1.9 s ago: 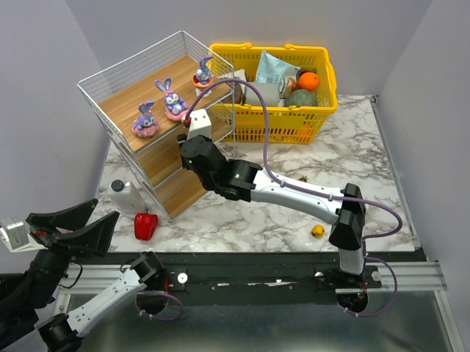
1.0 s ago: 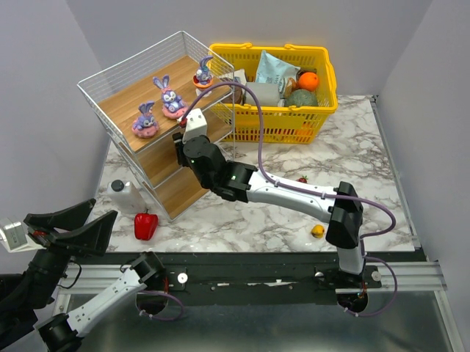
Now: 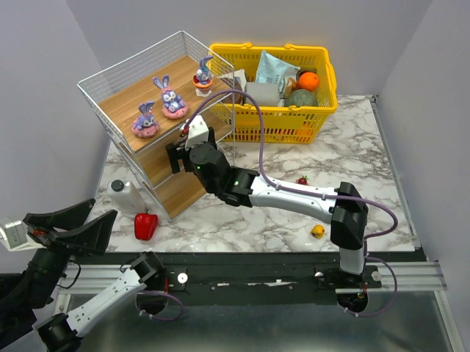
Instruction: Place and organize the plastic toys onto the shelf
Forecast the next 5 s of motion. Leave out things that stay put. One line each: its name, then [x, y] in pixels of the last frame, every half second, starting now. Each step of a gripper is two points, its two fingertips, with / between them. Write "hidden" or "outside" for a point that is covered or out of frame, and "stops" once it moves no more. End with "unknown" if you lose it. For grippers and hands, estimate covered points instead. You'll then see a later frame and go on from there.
robot's left gripper: [93, 199]/[114, 210] [93, 196]/[114, 207] [113, 193]/[135, 206] [140, 193]/[163, 205] [146, 194]/[171, 201] [142, 191]/[168, 199] [138, 189]/[165, 197] [137, 189]/[164, 197] stops
robot's right gripper: [170, 151]/[195, 141] [177, 148]/[204, 135] [217, 158]/[243, 145] [253, 180]/[279, 181] [265, 182]/[289, 186] [268, 183]/[284, 186] [272, 183]/[281, 184] [265, 182]/[281, 183] [262, 186]/[281, 186] [264, 186]/[278, 186] [252, 163]/[266, 162]

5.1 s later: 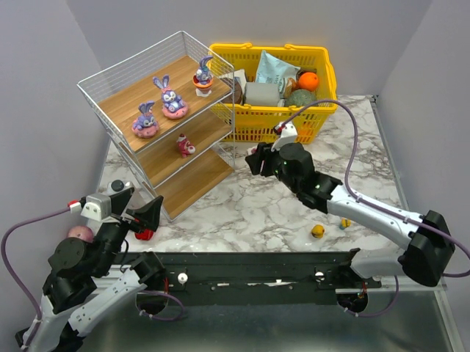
pink and white cake figurine: [256, 156] [233, 139] [213, 136] [210, 133] hidden [210, 126] stops
robot's left gripper: [133, 188]/[161, 195] [130, 188]/[158, 194] [128, 187]/[155, 194] [127, 188]/[154, 195] [126, 189]/[154, 195] [125, 189]/[153, 195] [124, 188]/[151, 195] [123, 188]/[150, 195] [123, 189]/[149, 195] stops
robot's right gripper: [248, 157]/[262, 155] [221, 138]/[234, 132] [206, 141]/[219, 134] [205, 135]/[218, 128] [204, 134]/[218, 126] [201, 134]/[215, 126] [201, 137]/[222, 126] [233, 150]/[256, 141] [285, 186]/[307, 194] [293, 189]/[312, 198] [293, 185]/[303, 189]

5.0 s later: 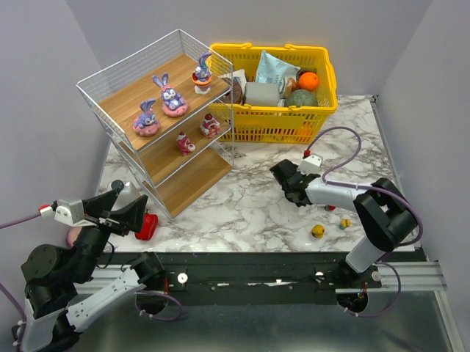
pink strawberry-topped figurine: hidden [261, 192] [211, 181] [177, 172] [166, 167] [159, 163] stops
robot's left gripper: [119, 188]/[145, 195] [120, 189]/[146, 196] [108, 188]/[134, 194] [104, 188]/[130, 193] [98, 188]/[125, 193] [98, 188]/[124, 193] [98, 188]/[123, 193] [97, 188]/[123, 193] [96, 188]/[121, 193] [109, 187]/[135, 193] [117, 187]/[143, 193]
robot's right gripper: [294, 185]/[303, 189] [273, 188]/[283, 189] [210, 192]/[220, 187] [162, 177]/[173, 170] [155, 172]/[167, 164] [157, 172]/[168, 164] [154, 169]/[166, 161] [151, 172]/[172, 157] [159, 175]/[182, 156] [225, 180]/[251, 174] [293, 205]/[315, 217]

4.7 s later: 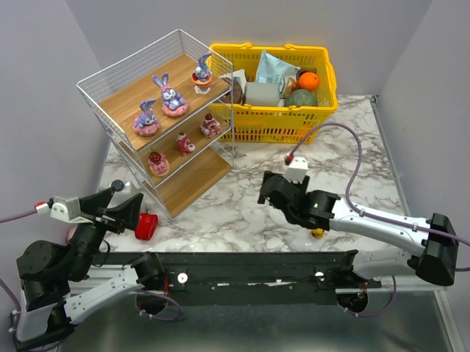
small yellow-haired figurine: [317, 232] hidden hidden hidden hidden hidden hidden hidden hidden [216, 214] [216, 214]
robot's left gripper: [114, 187]/[140, 193] [116, 187]/[142, 192] [116, 186]/[141, 192] [111, 186]/[136, 191] [106, 185]/[129, 190] [99, 186]/[122, 191] [99, 187]/[122, 192] [99, 187]/[122, 192] [99, 187]/[122, 192] [100, 187]/[123, 192] [98, 185]/[119, 190]
robot's right gripper: [262, 189]/[286, 192] [302, 213]/[323, 226] [311, 221]/[330, 235] [314, 226]/[325, 233] [290, 213]/[297, 216] [220, 210]/[227, 209] [212, 214]/[221, 212] [209, 217]/[225, 213] [209, 220]/[228, 211] [202, 217]/[219, 204] [207, 215]/[219, 203]

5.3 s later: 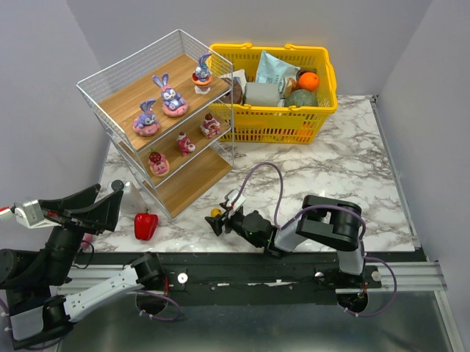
small yellow-haired figurine: [216, 214] [216, 214] [212, 212] [195, 204] [182, 200] [176, 202] stops
robot's right gripper: [205, 217]/[218, 204] [204, 218]/[216, 207] [206, 215]/[214, 209] [184, 202]/[192, 195] [175, 205]/[184, 199] [168, 203]/[176, 197] [167, 206]/[183, 195] [179, 214]/[196, 200] [214, 197]/[235, 192] [291, 196]/[309, 207] [311, 201]/[328, 215]

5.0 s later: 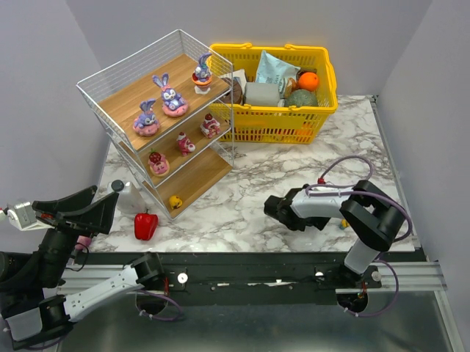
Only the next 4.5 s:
robot's left gripper: [94, 186]/[115, 192] [94, 186]/[114, 192] [91, 186]/[111, 192] [90, 185]/[109, 191] [87, 185]/[106, 191] [87, 185]/[105, 191] [85, 185]/[103, 192] [84, 186]/[102, 192] [79, 187]/[97, 193] [80, 188]/[98, 194]
robot's right gripper: [311, 201]/[328, 215] [310, 199]/[324, 213] [308, 198]/[322, 214] [315, 194]/[330, 214] [321, 194]/[336, 213] [327, 201]/[337, 214] [328, 202]/[335, 210] [276, 194]/[285, 194] [229, 213]/[236, 208] [225, 218]/[236, 209]

